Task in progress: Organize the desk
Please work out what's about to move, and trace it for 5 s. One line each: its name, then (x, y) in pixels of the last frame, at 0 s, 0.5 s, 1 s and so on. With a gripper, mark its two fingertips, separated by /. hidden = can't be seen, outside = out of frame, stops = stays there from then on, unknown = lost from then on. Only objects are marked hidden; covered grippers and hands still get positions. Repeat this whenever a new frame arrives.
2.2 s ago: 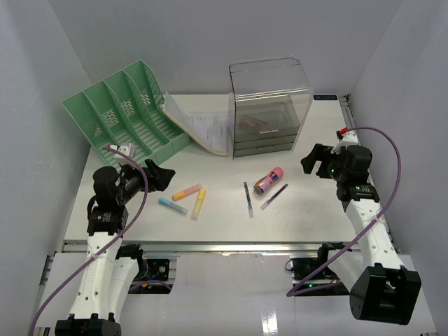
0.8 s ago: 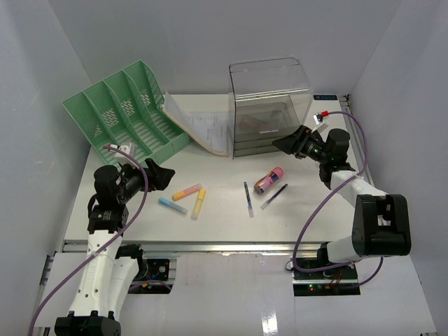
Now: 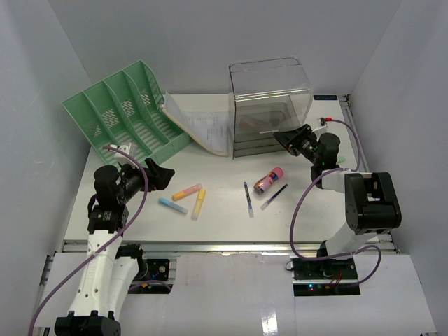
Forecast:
clear hinged organizer lid: (272, 99) (272, 99) (272, 99) (272, 96) (273, 95) (273, 94) (274, 93) (278, 91) stops
robot's left gripper: (155, 170)/(173, 170) (155, 169)/(174, 170) (165, 166)/(180, 169) (205, 155)/(215, 157) (234, 129)/(245, 130) (244, 124)/(253, 125) (255, 124)/(256, 124) (258, 119)/(259, 119) (260, 112)/(261, 112) stops
robot's right gripper: (275, 133)/(277, 136) (275, 129)/(276, 131) (277, 131)/(277, 131) (282, 127)/(282, 127) (283, 127)/(283, 127) (283, 126)/(283, 127) (283, 124)/(284, 127) (273, 148)/(279, 141) (283, 193)/(279, 170) (273, 194)/(263, 175) (270, 189)/(261, 176)

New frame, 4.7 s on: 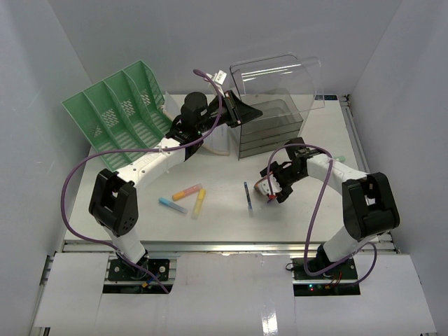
pink-capped tube of markers: (269, 181) (268, 176) (267, 171) (270, 145) (273, 121) (272, 119) (271, 118) (269, 119) (268, 118) (267, 116) (267, 114)
clear hinged organizer lid: (279, 88) (279, 87) (278, 86) (278, 83) (279, 80) stops
robot's left gripper: (260, 112)/(261, 111) (259, 111)/(259, 111) (257, 110)/(258, 109) (256, 106)/(257, 105) (256, 100)/(257, 100) stops
robot's right gripper: (272, 193)/(262, 177) (269, 189)/(261, 177) (268, 183)/(263, 172) (267, 140)/(269, 127) (266, 126)/(270, 115) (266, 121)/(270, 110) (265, 123)/(268, 113) (263, 122)/(266, 112) (262, 120)/(265, 110) stops

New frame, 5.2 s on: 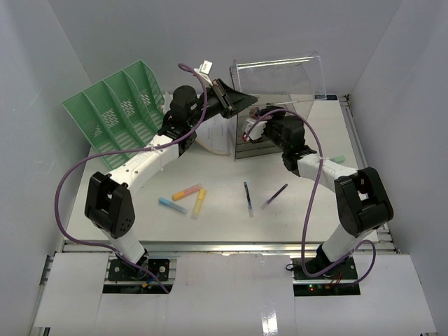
pink-capped tube of markers: (267, 113) (263, 116) (264, 126) stops
clear hinged organizer lid: (279, 79) (278, 82) (277, 86) (276, 88) (275, 91) (274, 95) (272, 101) stops
robot's left gripper: (255, 98)/(255, 97) (255, 100)/(255, 99) (253, 106)/(253, 106) (251, 109)/(252, 109) (250, 112)/(251, 112) (236, 136)/(245, 128) (214, 161)/(223, 158) (231, 174)/(239, 169) (255, 159)/(262, 154) (263, 146)/(267, 142) (263, 144)/(266, 140)
robot's right gripper: (261, 122)/(267, 105) (258, 139)/(262, 117) (264, 178)/(263, 155) (266, 171)/(270, 147) (270, 153)/(278, 129) (272, 154)/(281, 131) (271, 174)/(278, 151) (284, 173)/(295, 157) (288, 169)/(298, 155) (297, 163)/(308, 150) (299, 163)/(310, 150)

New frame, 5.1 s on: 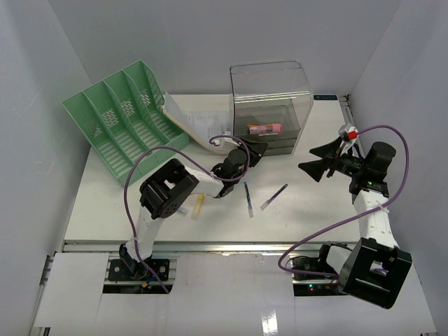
robot's left gripper: (262, 147)/(266, 143) (262, 144)/(266, 140) (264, 144)/(265, 143) (269, 159)/(270, 158) (268, 171)/(274, 165) (251, 185)/(260, 181) (206, 184)/(224, 187) (188, 196)/(209, 203) (186, 196)/(208, 203) (191, 205)/(211, 213) (202, 213)/(220, 218)
robot's right gripper: (299, 163)/(310, 150) (300, 163)/(311, 150) (300, 164)/(311, 151) (300, 165)/(311, 152) (300, 170)/(309, 152) (287, 173)/(291, 150) (275, 208)/(266, 184) (278, 215)/(268, 199) (275, 209)/(269, 197) (273, 202)/(272, 200) (272, 184)/(271, 182)

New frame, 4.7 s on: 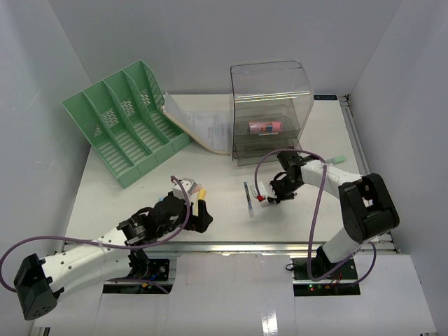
purple pen: (279, 200) hidden hidden hidden (260, 148) (260, 148) (260, 148) (260, 148) hidden hidden hidden
robot's left gripper: (192, 211)/(212, 218) (209, 212)/(227, 216) (220, 211)/(237, 210) (237, 202)/(252, 198) (241, 199)/(255, 197) (239, 198)/(251, 197) (243, 198)/(245, 198) (237, 206)/(238, 206) (246, 176)/(247, 178) (257, 142)/(257, 144) (261, 140)/(266, 150)
robot's right gripper: (274, 202)/(273, 201) (267, 159)/(267, 157) (260, 145)/(260, 144) (262, 157)/(262, 138) (278, 170)/(287, 149) (279, 173)/(289, 151) (280, 174)/(289, 151) (282, 174)/(292, 152) (284, 174)/(294, 152) stops

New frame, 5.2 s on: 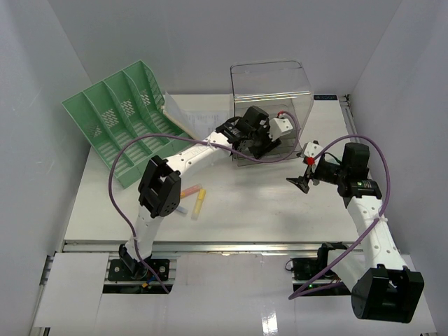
smoky transparent drawer: (267, 149) (267, 149) (267, 149) (267, 149) (267, 149) (267, 149) (267, 148) (266, 144) (265, 140) stops
robot's left gripper: (261, 141)/(267, 153) (214, 153)/(232, 171) (178, 177)/(199, 190) (175, 177)/(197, 188) (174, 177)/(196, 187) (174, 181)/(196, 187) (176, 186)/(196, 193) (179, 188)/(199, 194) (199, 198)/(214, 198) (250, 165)/(257, 161) (270, 154)/(276, 148)
robot's right gripper: (286, 177)/(296, 155) (289, 179)/(297, 155) (284, 173)/(288, 154) (279, 177)/(280, 164) (269, 187)/(269, 176) (272, 188)/(269, 177) (265, 168)/(263, 160) (262, 155)/(262, 146) (262, 164)/(264, 151) (288, 160)/(295, 149) (298, 161)/(305, 151)

